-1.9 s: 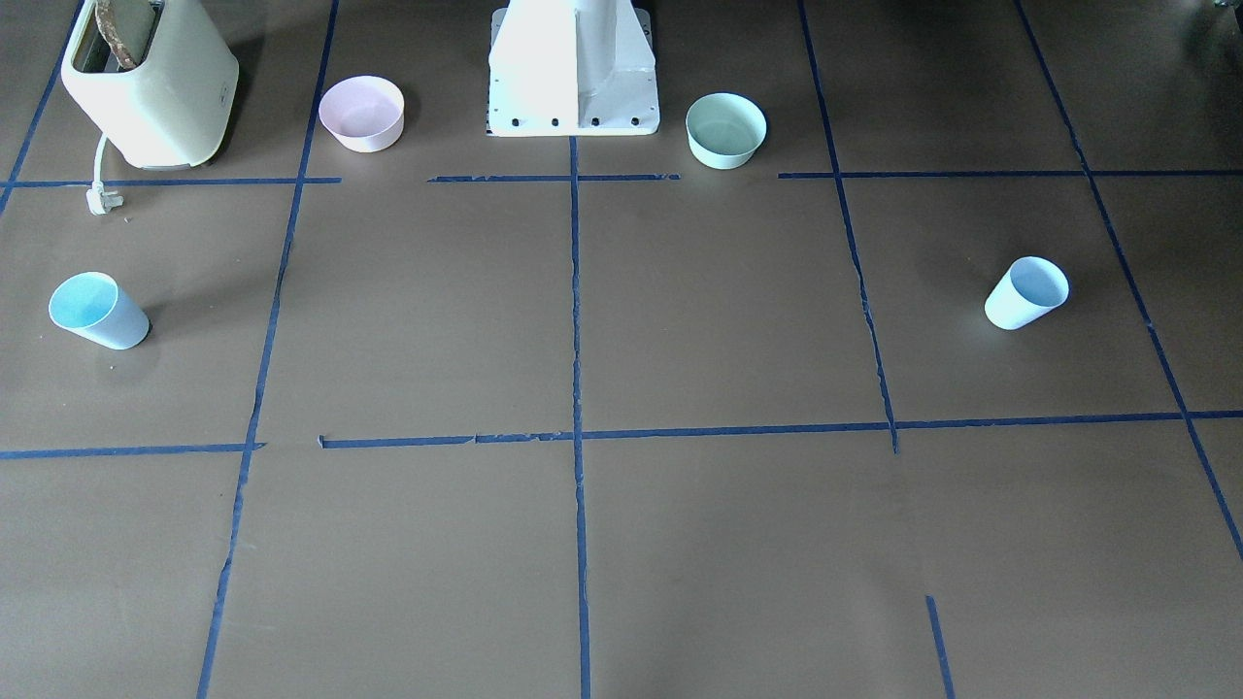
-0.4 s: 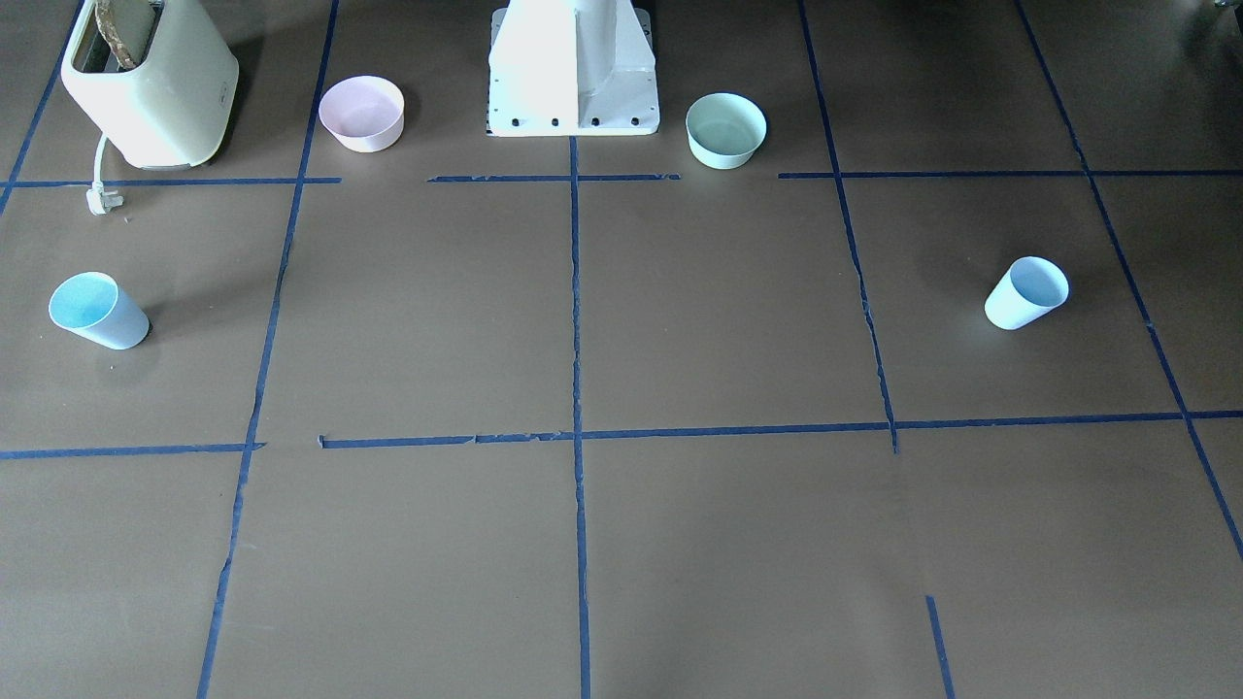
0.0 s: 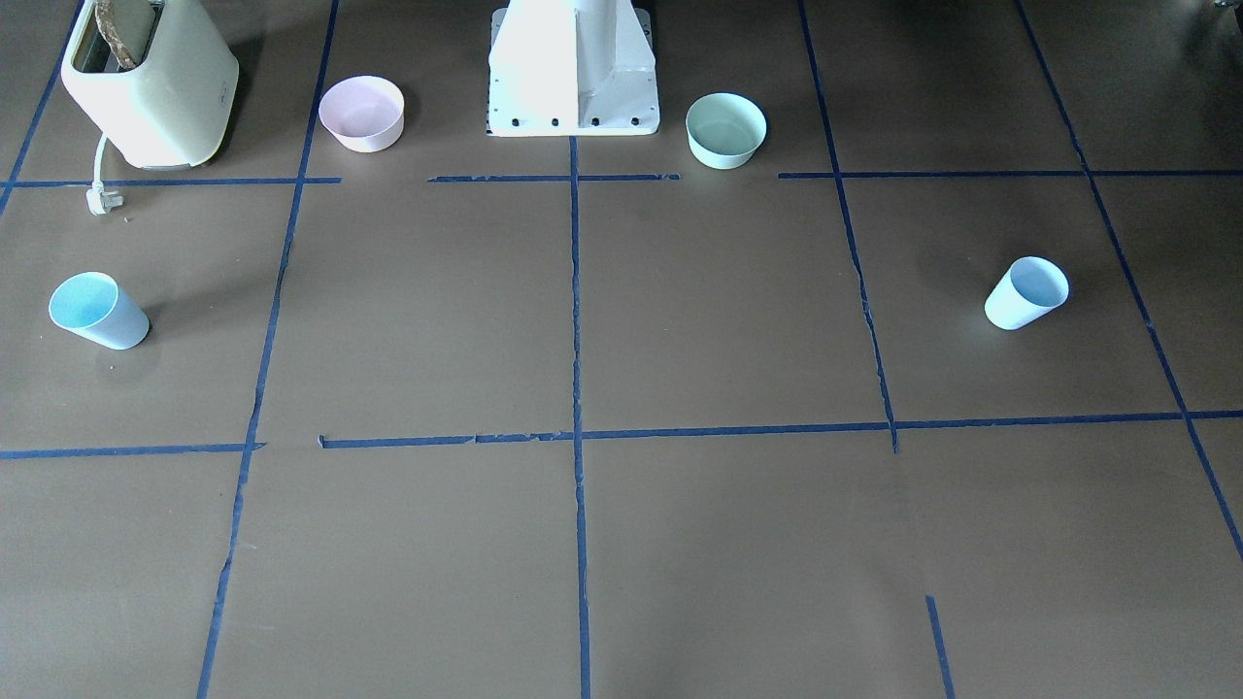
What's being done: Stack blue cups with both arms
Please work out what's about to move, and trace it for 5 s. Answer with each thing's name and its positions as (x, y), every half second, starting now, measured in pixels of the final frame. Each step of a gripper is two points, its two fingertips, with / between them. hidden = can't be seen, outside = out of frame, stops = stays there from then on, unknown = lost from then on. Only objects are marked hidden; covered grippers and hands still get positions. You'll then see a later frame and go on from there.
pale blue cup: (1025, 293) (1025, 293) (1025, 293) (1025, 293) (1025, 293) (1025, 293) (1025, 293) (968, 277) (905, 260) (754, 260) (619, 263)
robot's left gripper: outside (1226, 240)/(1159, 238) (1132, 261)/(1073, 262) (1107, 274)/(1049, 275) (1092, 283)/(1034, 284) (1082, 288)/(1025, 289) (1058, 294)/(1033, 294) (1020, 273)/(1019, 273) (919, 260)/(917, 260) (713, 243)/(711, 243) (613, 277)/(611, 277)

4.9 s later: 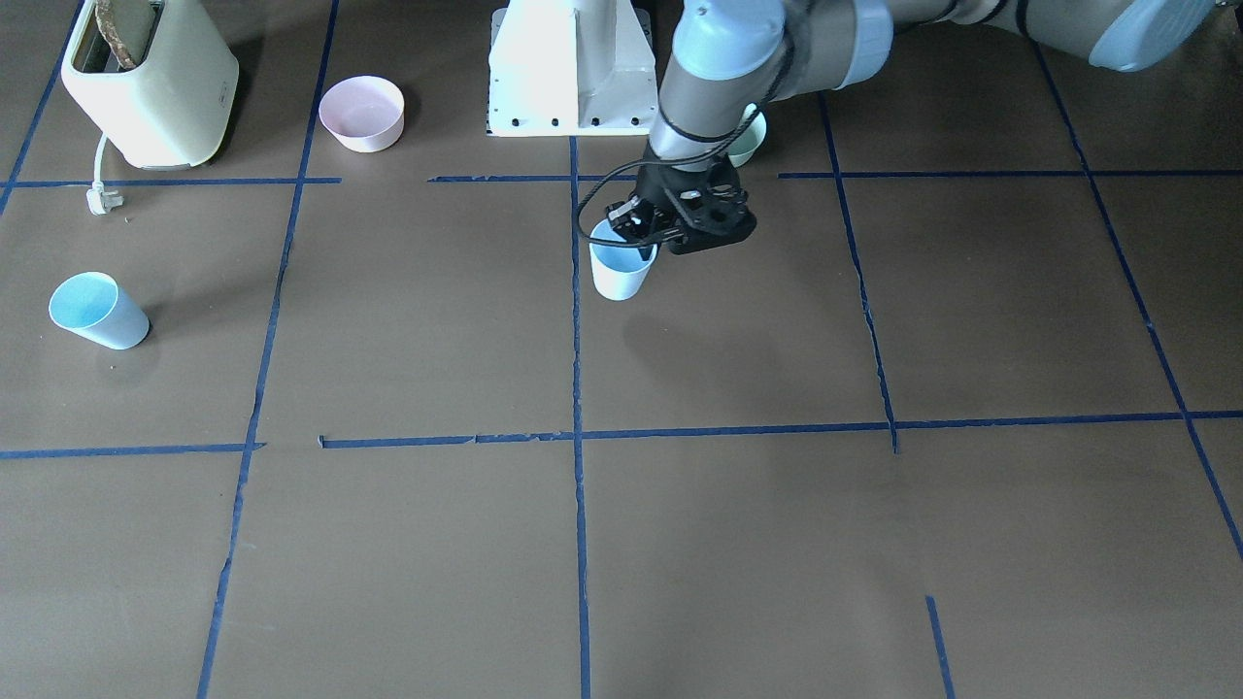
pale blue cup: (621, 260) (598, 280) (577, 299) stops
blue cup: (99, 311) (99, 311) (99, 311) (99, 311) (99, 311) (99, 311) (99, 311) (99, 311) (99, 311) (106, 305) (121, 293)
robot's left gripper: (616, 272)/(614, 272) (605, 294)/(603, 295) (606, 292)/(596, 294) (624, 277)/(571, 286) (678, 230)/(611, 241) (782, 192)/(711, 201) (850, 166)/(777, 177) stops
robot's right gripper: outside outside outside outside outside outside (50, 307)/outside (87, 295)/(22, 305) (98, 297)/(33, 305) (101, 303)/(40, 310) (90, 306)/(84, 307)

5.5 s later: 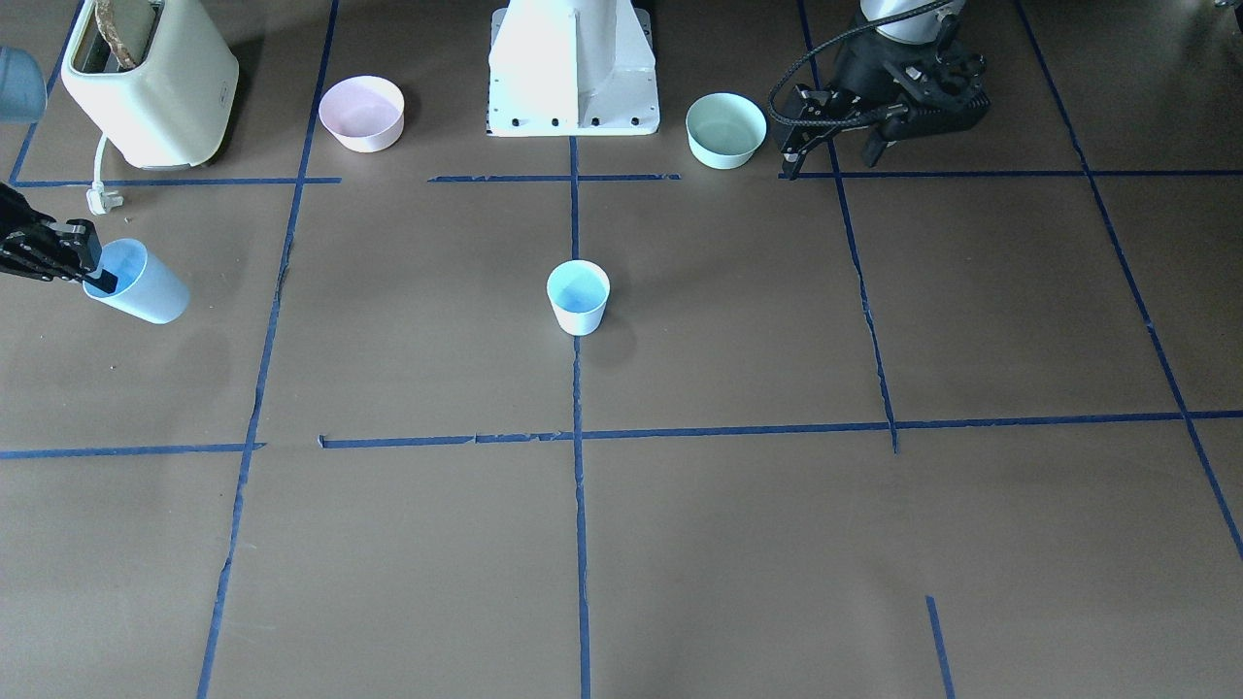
blue cup: (136, 282) (316, 265) (487, 249) (555, 237) (573, 238) (571, 245) (573, 264) (576, 286) stops
robot's left gripper: (873, 168)/(800, 180) (959, 192)/(881, 198) (1054, 215)/(970, 217) (1132, 233)/(1044, 230) (1155, 235)/(1067, 232) (1156, 235)/(1068, 231) (1157, 234)/(1069, 231) (1158, 233)/(1070, 230) (1176, 229)/(1089, 225) outside/(1209, 225) outside
robot's right gripper: (142, 282)/(140, 282) (278, 280)/(276, 281) (468, 253)/(465, 253) (550, 236)/(548, 236) (549, 244)/(546, 244) (546, 249)/(544, 250) (549, 250)/(544, 251) (567, 250)/(521, 255) (510, 248)/(435, 254) (317, 262)/(231, 276) (46, 289)/outside

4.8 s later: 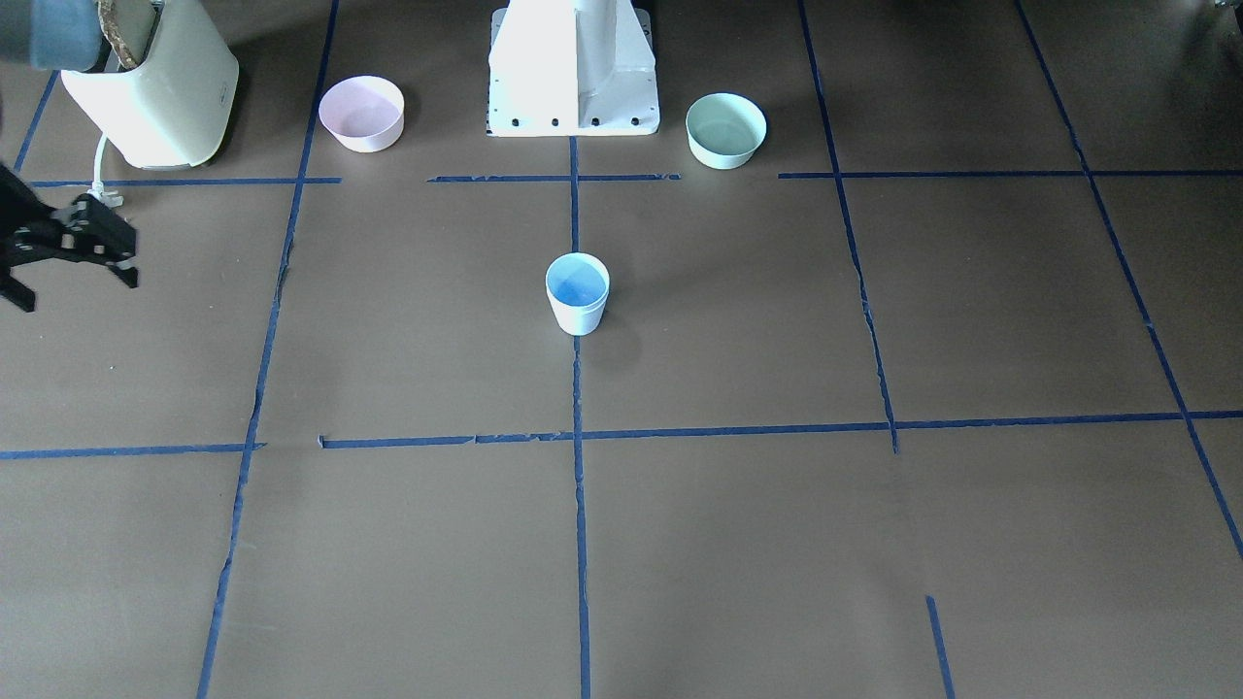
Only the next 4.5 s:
robot's right gripper: (146, 279)/(55, 300) outside outside outside outside outside outside stops

